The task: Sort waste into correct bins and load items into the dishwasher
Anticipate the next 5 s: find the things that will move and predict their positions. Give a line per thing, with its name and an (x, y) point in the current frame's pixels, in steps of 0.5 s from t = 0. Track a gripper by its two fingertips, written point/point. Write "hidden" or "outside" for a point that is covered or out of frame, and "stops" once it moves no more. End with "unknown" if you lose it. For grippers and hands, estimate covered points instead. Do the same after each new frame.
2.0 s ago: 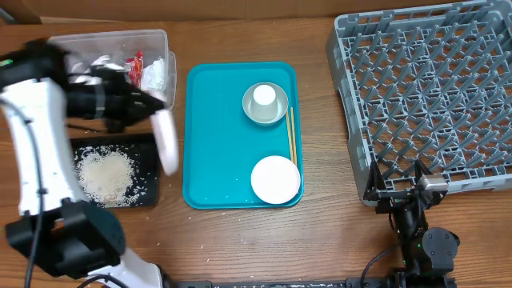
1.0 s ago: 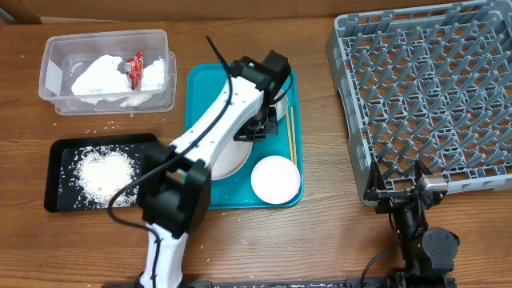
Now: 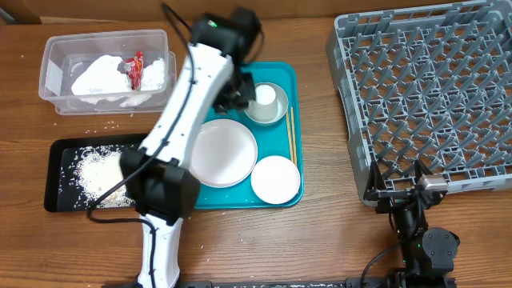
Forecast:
robot's left gripper: (229, 112)/(238, 110) (151, 84)/(200, 68) (60, 97)/(104, 64) (17, 117)/(52, 74) (17, 122)/(46, 76) stops
robot's right gripper: (374, 161)/(415, 160) (374, 161)/(415, 160) (374, 161)/(415, 160) (374, 161)/(415, 160) (359, 169)/(391, 153) (383, 178)/(400, 153) (380, 137)/(402, 126) (327, 85)/(355, 86) (285, 73)/(324, 69) (268, 57)/(304, 52) (246, 72)/(284, 73)

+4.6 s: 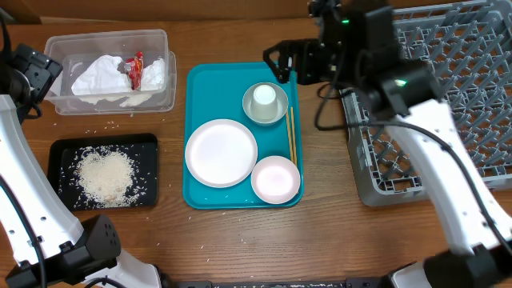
robot's right gripper: (264, 57)/(301, 55) (242, 75)/(279, 75) (249, 82)/(285, 84) (247, 88)/(283, 90) (246, 94)/(282, 96) (248, 97)/(281, 100) (252, 100)/(278, 102) (254, 99)/(279, 101) (258, 99)/(278, 100) (315, 38)/(340, 47) (460, 40)/(480, 59)

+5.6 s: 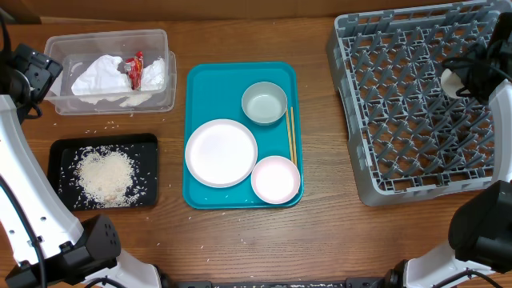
white cup: (456, 82) (436, 99) (435, 99) (436, 100) (438, 102) (441, 104) stops
robot's right gripper: (462, 64)/(482, 86) (455, 65)/(477, 90) (443, 68)/(443, 68) (434, 82)/(434, 82) (449, 94)/(450, 95) (453, 88)/(454, 89) (329, 46)/(352, 53) (244, 86)/(271, 85) (232, 101)/(254, 98) (239, 105)/(252, 103) (247, 105)/(248, 105)

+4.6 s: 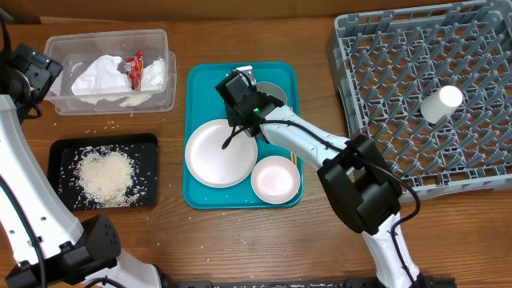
grey bowl: (265, 104) (266, 102) hidden (414, 24) (401, 33) (395, 36) (402, 46) (411, 58) stops
robot's right gripper: (240, 105)/(252, 103) (247, 102)/(247, 102) (290, 29)/(290, 29) (412, 4)/(412, 4) (405, 18)/(405, 18) (404, 14)/(404, 14) (414, 15)/(413, 23) (470, 29)/(468, 45) (411, 15)/(418, 24) (295, 82)/(317, 86) (243, 164)/(266, 159)

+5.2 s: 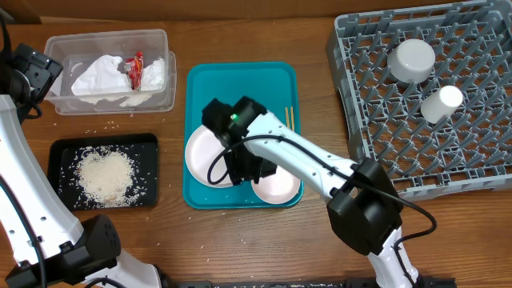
shallow pale pink bowl: (275, 180) (275, 180) (301, 153) (327, 125) (364, 101) (409, 98) (416, 105) (416, 105) (414, 105) (412, 102) (407, 104)
robot's right gripper: (245, 182)/(264, 176) (255, 192)/(268, 189) (257, 189)/(257, 189) (253, 148)/(253, 148) (358, 87)/(358, 87) (411, 77)/(411, 77) (425, 92)/(425, 92) (429, 91)/(429, 91) (424, 94)/(424, 94) (424, 92)/(424, 92) (420, 93)/(420, 93)

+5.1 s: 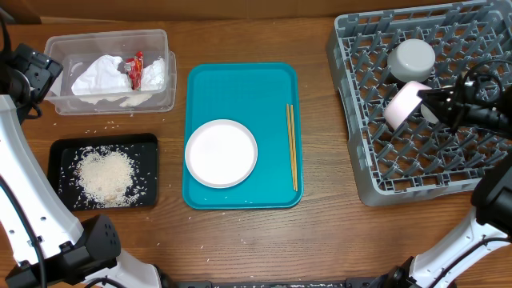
shallow pale pink bowl: (406, 105) (412, 113) (417, 132) (416, 136) stops
robot's right gripper: (415, 96)/(415, 96) (431, 104)/(430, 107) (457, 115)/(458, 121) (439, 116)/(439, 116) (421, 130)/(421, 130) (429, 137)/(429, 137) (431, 137)/(431, 137) (340, 108)/(362, 117) (273, 126)/(293, 125) (275, 131)/(293, 130) (275, 133)/(292, 131)

